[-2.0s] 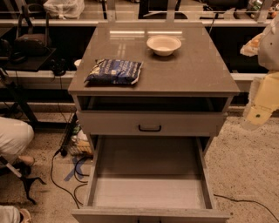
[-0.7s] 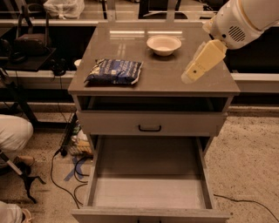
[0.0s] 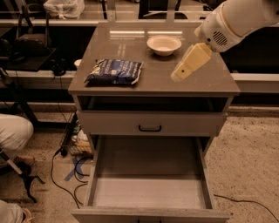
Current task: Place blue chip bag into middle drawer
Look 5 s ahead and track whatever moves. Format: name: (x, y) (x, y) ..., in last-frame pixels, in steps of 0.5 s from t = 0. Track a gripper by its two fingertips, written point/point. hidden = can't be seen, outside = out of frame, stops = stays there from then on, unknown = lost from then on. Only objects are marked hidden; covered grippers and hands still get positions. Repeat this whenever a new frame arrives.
blue chip bag: (115, 72) (115, 72) (115, 72) (115, 72) (115, 72) (115, 72) (115, 72) (115, 69) (127, 72) (146, 80) (165, 87)
robot gripper with yellow fingers: (175, 81)/(172, 75) (156, 84)/(154, 79) (140, 84)/(139, 79) (132, 83)/(131, 78) (125, 83)/(124, 78) (119, 83)/(118, 77) (115, 81)/(115, 74) (117, 74)/(118, 71) (131, 77)/(131, 75) (150, 83)/(150, 81) (169, 90)/(169, 88)

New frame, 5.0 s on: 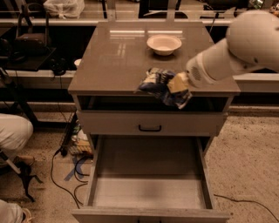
blue chip bag: (165, 87) (172, 100) (179, 113) (183, 129) (182, 151) (179, 153) (170, 161) (164, 167) (163, 170) (161, 174) (162, 186)
robot gripper with yellow fingers: (169, 90)/(169, 88) (176, 104)/(177, 102) (184, 118)/(185, 117) (188, 134)/(189, 133) (185, 154)/(186, 152) (183, 156)/(184, 155) (175, 164)/(176, 162) (167, 169)/(168, 168) (165, 172)/(166, 171) (163, 175)/(164, 173) (158, 175)/(164, 179)

